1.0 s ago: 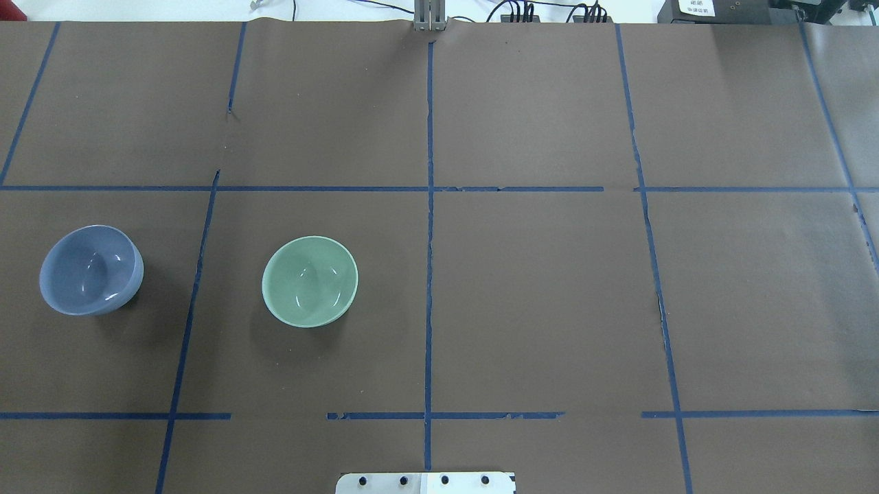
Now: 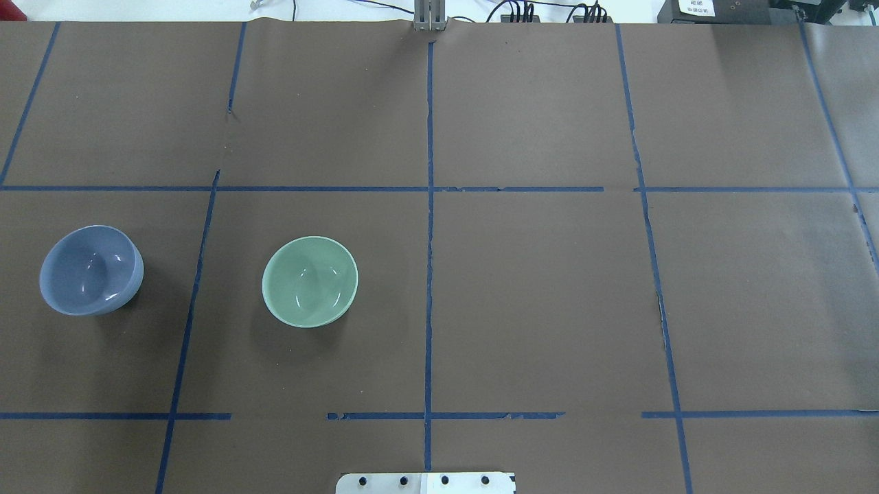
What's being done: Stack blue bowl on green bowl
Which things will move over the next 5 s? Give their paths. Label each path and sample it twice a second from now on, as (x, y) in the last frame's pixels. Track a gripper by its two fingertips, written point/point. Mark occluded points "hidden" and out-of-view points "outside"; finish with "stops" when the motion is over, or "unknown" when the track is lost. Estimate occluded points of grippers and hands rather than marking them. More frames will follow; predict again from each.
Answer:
blue bowl: (92, 270) (92, 270) (93, 270) (100, 264) (107, 258) (171, 245) (262, 240) (304, 280) stops
robot's left gripper: outside outside/(13, 257) (14, 276)/(63, 276) (48, 275)/(62, 275) (66, 251)/(69, 251) (160, 227)/(162, 226) (243, 283)/(245, 283) (263, 302)/(265, 301) (258, 300)/(273, 295) (214, 283)/(269, 266) (73, 234)/(129, 237)

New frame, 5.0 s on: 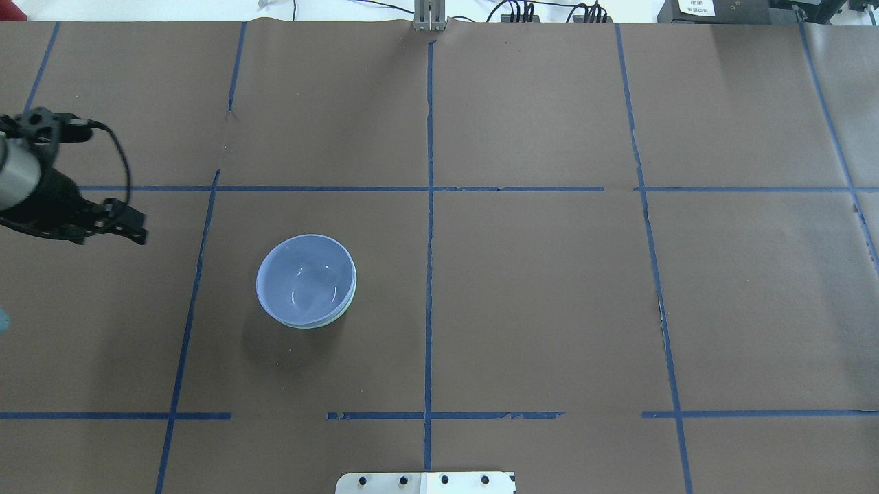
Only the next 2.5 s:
robot's left gripper: (86, 237)/(142, 238) outside outside outside outside outside

